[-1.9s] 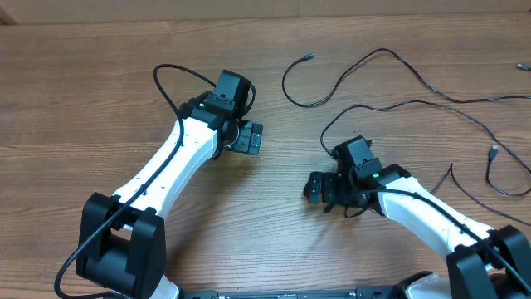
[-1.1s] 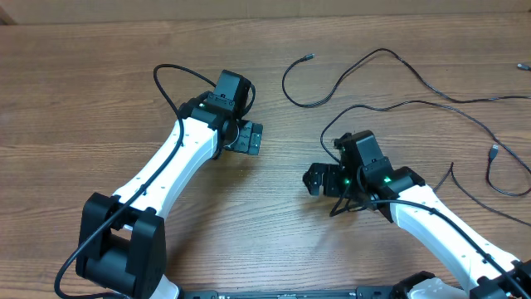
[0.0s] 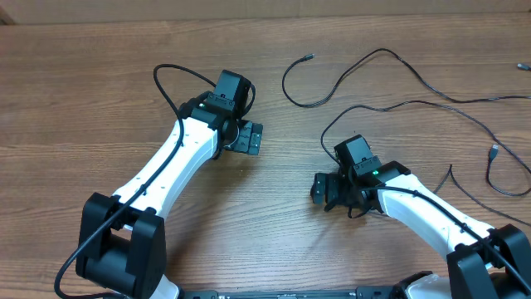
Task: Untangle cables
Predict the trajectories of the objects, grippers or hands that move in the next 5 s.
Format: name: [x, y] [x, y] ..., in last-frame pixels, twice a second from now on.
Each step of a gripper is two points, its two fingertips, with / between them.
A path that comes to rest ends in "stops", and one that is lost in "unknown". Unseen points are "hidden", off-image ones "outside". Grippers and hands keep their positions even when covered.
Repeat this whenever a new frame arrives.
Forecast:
thin kinked black cable: [425, 193] [420, 202] [414, 209] [410, 213] stops
robot's right gripper: [314, 194]/[350, 198] [311, 216]/[347, 215] [289, 239]/[322, 227] [305, 226]/[341, 222] [326, 193]/[368, 196] [350, 190]/[395, 197] stops

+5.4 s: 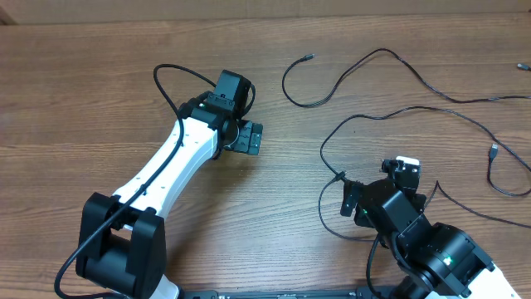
robot's left gripper: [214, 135]/[252, 142] [212, 134]/[251, 141] [211, 80]/[257, 89] [153, 101]/[205, 109] [131, 147]/[183, 151] [143, 166]/[190, 168] [146, 175]/[191, 175] stops

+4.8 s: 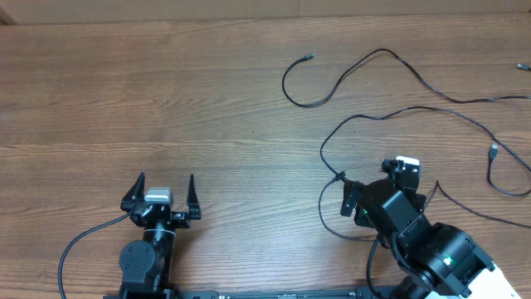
robot's right gripper: [350, 187]/[395, 194] [364, 170]/[406, 185] [398, 153]/[426, 173] [408, 160]/[437, 175] [407, 160]/[438, 174] [401, 162]/[439, 171] [390, 165]/[433, 168] stops

